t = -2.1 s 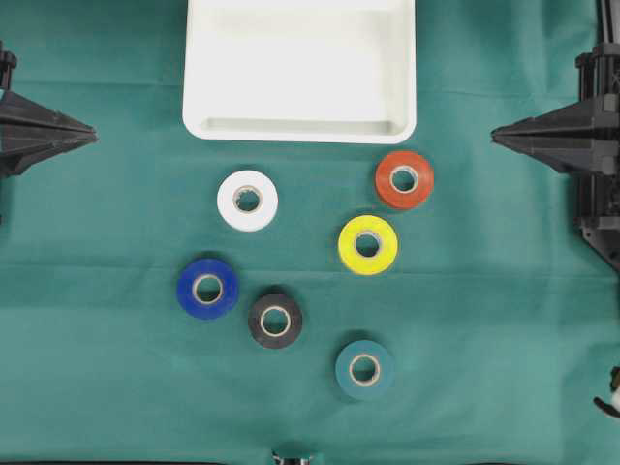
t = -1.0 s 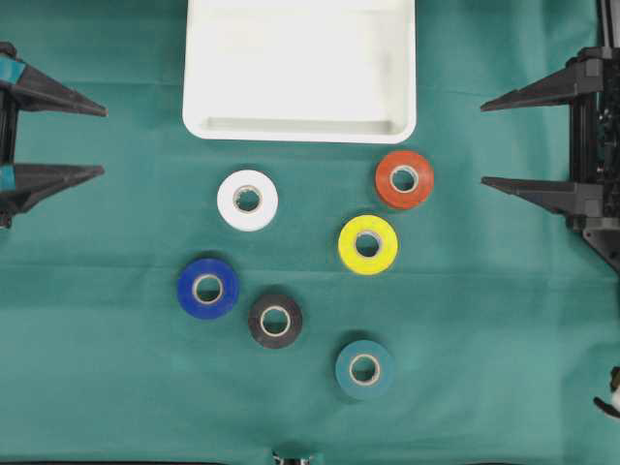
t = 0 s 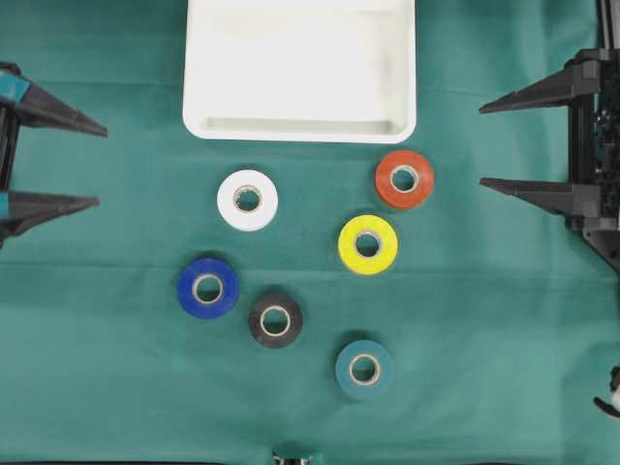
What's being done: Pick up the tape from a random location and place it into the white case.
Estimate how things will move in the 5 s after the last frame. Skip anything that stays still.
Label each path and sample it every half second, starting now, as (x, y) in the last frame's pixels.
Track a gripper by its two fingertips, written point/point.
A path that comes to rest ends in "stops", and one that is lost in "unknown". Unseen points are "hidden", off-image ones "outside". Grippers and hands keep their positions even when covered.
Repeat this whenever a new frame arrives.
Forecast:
robot's left gripper: (111, 126)/(97, 213) (107, 174)/(80, 260) (138, 182)/(111, 270) (226, 222)/(199, 310) (294, 242)/(267, 331) (297, 236)/(271, 323) (304, 224)/(283, 304) (295, 235)/(272, 313) (299, 241)/(275, 317) (300, 246)/(278, 318) (302, 263)/(280, 329)
robot's right gripper: (490, 189)/(486, 103) (487, 190)/(483, 104) (485, 191)/(481, 106) (484, 191)/(479, 105) (482, 191)/(478, 106) (481, 192)/(477, 107) (479, 193)/(475, 109) (471, 196)/(467, 114) stops

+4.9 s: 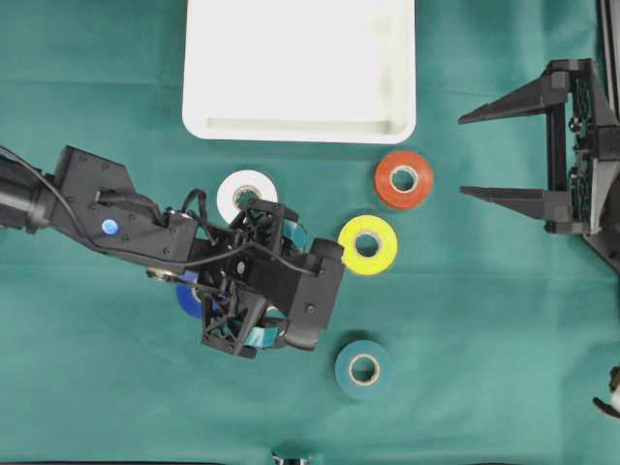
black tape roll: (275, 321) (275, 321) (275, 321) (273, 317) (272, 315) (270, 316) (262, 317) (255, 317) hidden hidden hidden
robot's left gripper: (303, 262)/(281, 329) (298, 266)/(277, 328) (296, 267)/(275, 326) (285, 293)/(281, 304) (284, 293)/(280, 304) (277, 294)/(273, 305) (282, 292)/(277, 304) (275, 289)/(270, 303) (256, 280)/(250, 296) stops

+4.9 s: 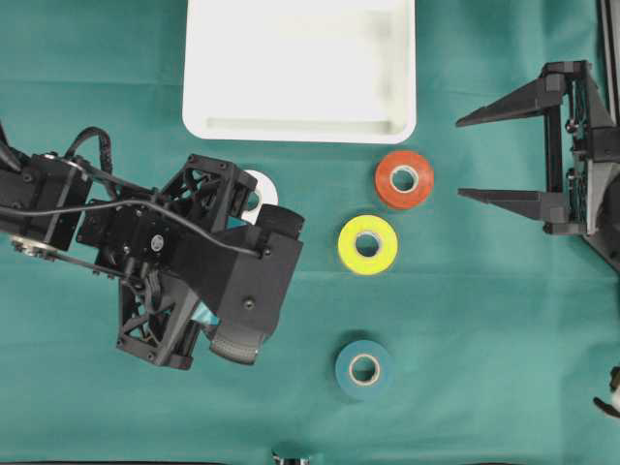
black tape roll: hidden hidden (266, 175) (255, 58) (250, 8) (273, 4) (297, 6) (299, 12) (302, 40) (297, 61) (297, 67)
robot's left gripper: (254, 279)/(247, 296) (261, 253)/(256, 270) (273, 132)/(272, 148) outside/(255, 9) outside outside outside outside (299, 15)/(303, 27) (294, 39)/(298, 49) (296, 41)/(300, 52)

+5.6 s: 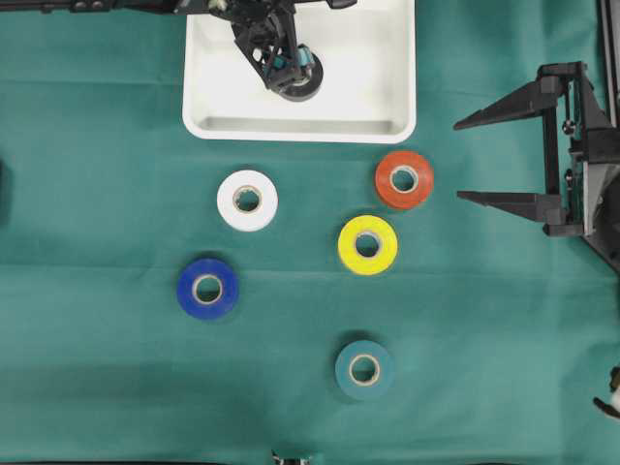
robot's left gripper: (291, 16)/(310, 72) outside/(306, 52) outside/(302, 17) (300, 56)/(307, 132) (285, 101)/(282, 180) (198, 83)/(196, 168) (129, 92)/(127, 174) (120, 107)/(118, 184) stops
robot's right gripper: (464, 200)/(460, 120) (464, 199)/(460, 119) (465, 199)/(460, 119) (464, 198)/(460, 117) (465, 198)/(461, 118) (473, 197)/(469, 116) (474, 197)/(470, 116) (474, 201)/(470, 122) (475, 204)/(470, 126) (481, 231)/(469, 152) (465, 233)/(453, 155)

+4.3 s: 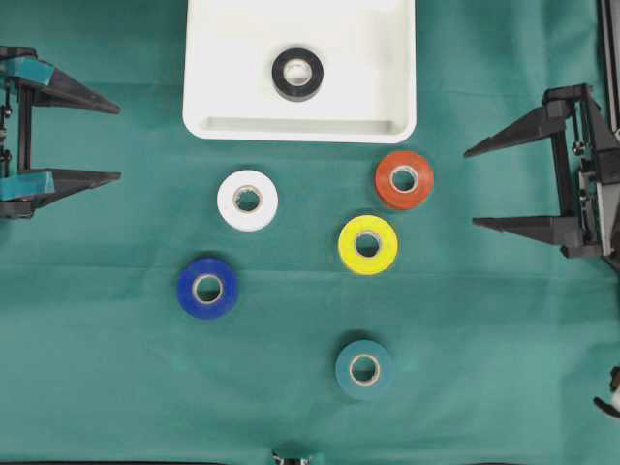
robot's right gripper: (481, 230)/(469, 150) (477, 232)/(465, 154) (442, 236)/(430, 157) (385, 237)/(374, 157) (365, 226)/(358, 148) (367, 226)/(360, 148) (368, 226)/(365, 152) (374, 227)/(377, 156) (380, 225)/(384, 153) (380, 228)/(383, 155) (366, 246)/(371, 179)

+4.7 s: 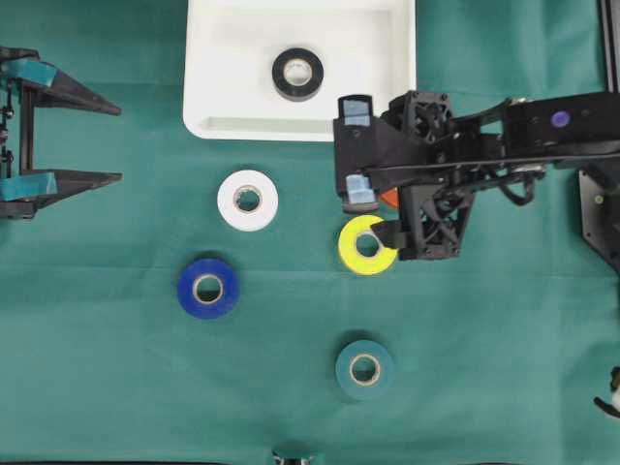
yellow tape roll: (367, 245) (367, 245) (367, 245) (367, 245) (366, 245) (362, 247) (363, 246) (369, 240) (372, 236) stops
robot's right gripper: (374, 233)/(378, 162) (365, 252)/(370, 188) (359, 257)/(367, 197) (356, 258)/(363, 200) (356, 252)/(362, 208) (357, 241)/(359, 219) (356, 241)/(359, 219) (365, 231)/(368, 208) (374, 222)/(378, 196) stops

